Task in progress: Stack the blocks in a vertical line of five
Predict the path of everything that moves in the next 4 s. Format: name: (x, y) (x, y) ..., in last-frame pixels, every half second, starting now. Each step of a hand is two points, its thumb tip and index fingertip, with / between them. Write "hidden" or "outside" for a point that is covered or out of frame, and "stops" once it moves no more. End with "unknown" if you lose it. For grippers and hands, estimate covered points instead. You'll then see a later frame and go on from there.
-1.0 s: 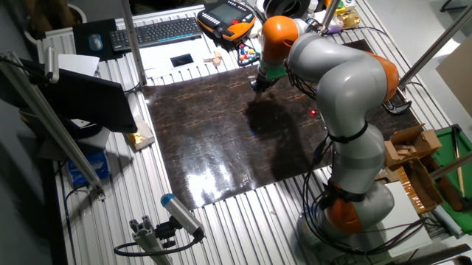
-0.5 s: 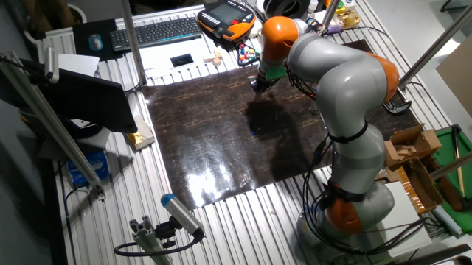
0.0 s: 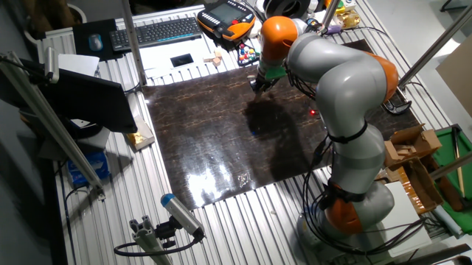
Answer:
human hand: outside outside outside outside outside outside (156, 7)/(164, 10) (154, 13)/(161, 16) (164, 20)/(173, 22)

